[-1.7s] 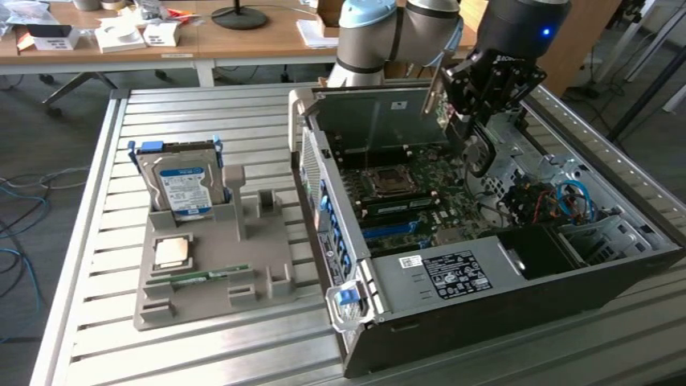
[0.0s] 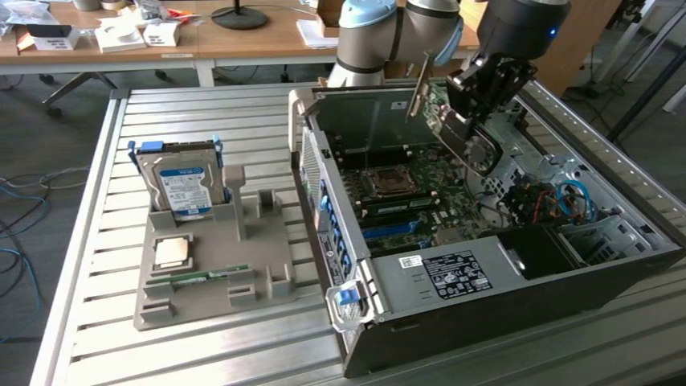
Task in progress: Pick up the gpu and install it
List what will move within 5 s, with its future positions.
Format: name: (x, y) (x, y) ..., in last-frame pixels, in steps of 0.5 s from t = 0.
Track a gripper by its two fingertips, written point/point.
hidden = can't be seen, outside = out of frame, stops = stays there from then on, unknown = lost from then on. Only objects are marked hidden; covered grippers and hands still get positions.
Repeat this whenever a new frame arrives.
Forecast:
graphics card: (456, 127) (454, 127) (453, 127) (451, 127) (450, 128) (449, 128) (447, 128) (446, 129) stops

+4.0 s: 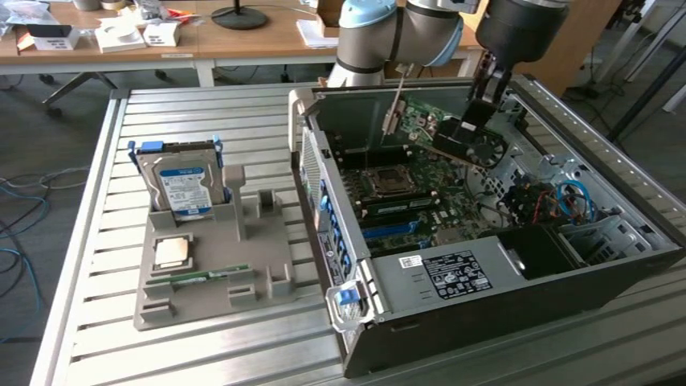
graphics card: (445, 131) (444, 132) (443, 133) (441, 134) (441, 135) (440, 137) (439, 139) (439, 141) (439, 143) stops

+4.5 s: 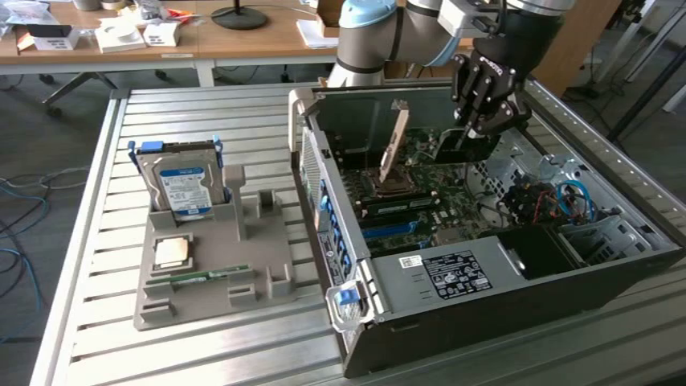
graphics card: (439, 146) (438, 148) (437, 150) (436, 152) (435, 155) (433, 157) (431, 159) (429, 160) (427, 161) (425, 163) (420, 171)
gripper: (457, 137)/(463, 145) (458, 137)/(464, 145) (458, 139)/(464, 147) (455, 142)/(461, 150) (453, 144)/(459, 153) (452, 147)/(457, 155) (450, 150)/(455, 158) (449, 152)/(454, 160) (447, 152)/(452, 160) (443, 153)/(448, 161) (438, 161)/(443, 170)

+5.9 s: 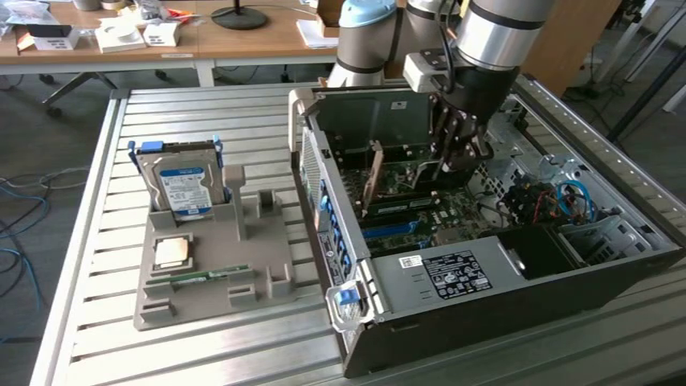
graphics card: (416, 177) (415, 179) (414, 182) (413, 184) (412, 186) (411, 188) (411, 189) (407, 189) stops
gripper: (435, 167)/(440, 176) (434, 170)/(438, 178) (433, 172)/(437, 181) (431, 175)/(436, 183) (430, 177)/(434, 186) (429, 179)/(433, 187) (429, 179)/(433, 187) (425, 180)/(430, 188) stops

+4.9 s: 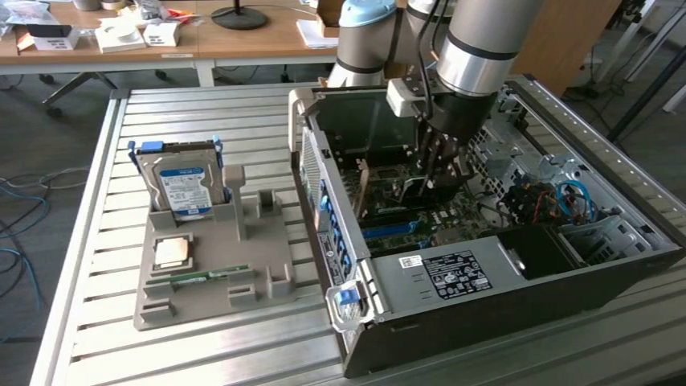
graphics card: (403, 192) (402, 194) (401, 196) (400, 196) (398, 198) (398, 201) (397, 202) stops
gripper: (422, 182)/(426, 191) (421, 185)/(425, 193) (421, 186)/(425, 194) (418, 187)/(422, 195) (417, 189)/(421, 197) (415, 192)/(420, 200) (414, 192)/(418, 200) stops

